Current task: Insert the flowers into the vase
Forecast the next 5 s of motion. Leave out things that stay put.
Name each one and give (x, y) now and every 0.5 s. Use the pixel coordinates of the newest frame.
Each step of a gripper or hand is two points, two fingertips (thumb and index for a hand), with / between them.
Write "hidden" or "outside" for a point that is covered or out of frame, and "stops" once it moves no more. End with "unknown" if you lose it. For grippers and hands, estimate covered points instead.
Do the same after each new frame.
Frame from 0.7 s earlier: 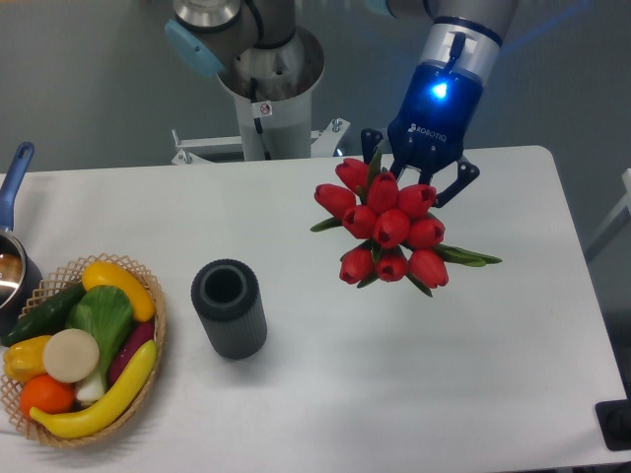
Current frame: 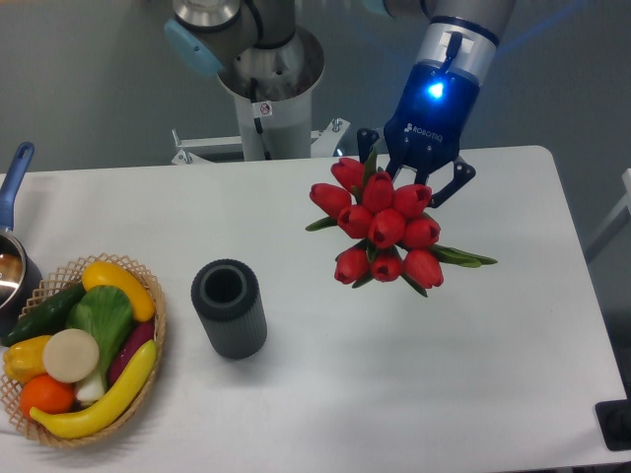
red tulip bouquet: (385, 226) (364, 223) (325, 216) (236, 198) (189, 188) (181, 195) (190, 218) (213, 250) (218, 262) (222, 275) (224, 282)
gripper: (399, 235)/(372, 225) (399, 238)/(373, 227) (352, 241)/(327, 226) (247, 242)/(228, 221) (206, 234)/(190, 212) (192, 235)/(177, 213) (198, 255)/(183, 232) (226, 279)/(210, 255) (238, 294)/(221, 270) (235, 299)/(218, 274) (238, 303)/(213, 268)

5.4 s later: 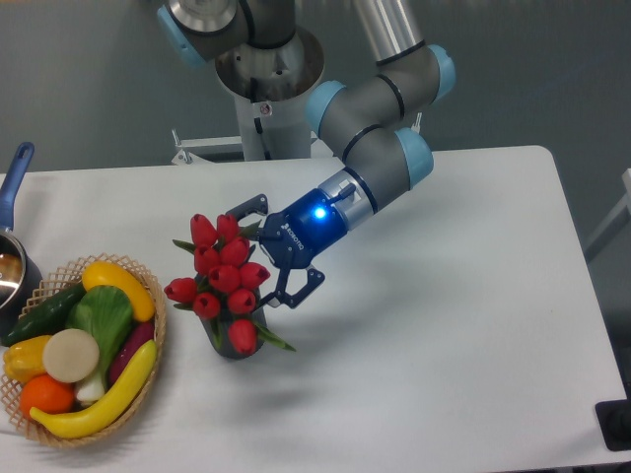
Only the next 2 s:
human hand: outside outside outside (224, 382)/(265, 348) (214, 338)/(266, 304)
gripper: (251, 308)/(213, 255) (264, 304)/(224, 255) (304, 272)/(257, 233) (403, 203)/(342, 184) (448, 167)/(393, 153)

